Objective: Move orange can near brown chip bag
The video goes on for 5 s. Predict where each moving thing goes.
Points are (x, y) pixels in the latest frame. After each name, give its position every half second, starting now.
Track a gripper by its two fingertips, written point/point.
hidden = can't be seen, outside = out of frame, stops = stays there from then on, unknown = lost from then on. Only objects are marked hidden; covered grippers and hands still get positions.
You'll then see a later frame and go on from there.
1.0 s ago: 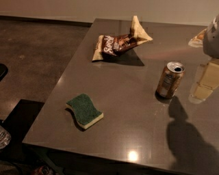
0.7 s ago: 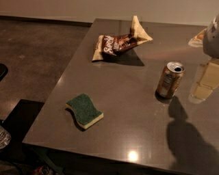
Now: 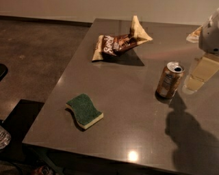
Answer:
orange can: (170, 80) (170, 80) (170, 80) (170, 80) (170, 81) (169, 81) (166, 74) (163, 65) (162, 57) (160, 55) (158, 54)
robot gripper: (187, 90)/(188, 39) (183, 91)/(186, 43) (180, 91)/(184, 48) (177, 93)/(180, 52) (173, 90)/(176, 59) (170, 85)/(173, 65) (166, 78)/(169, 59) (163, 68)/(166, 51) (161, 59)/(164, 44) (159, 56)/(162, 41) (157, 55)/(160, 41)

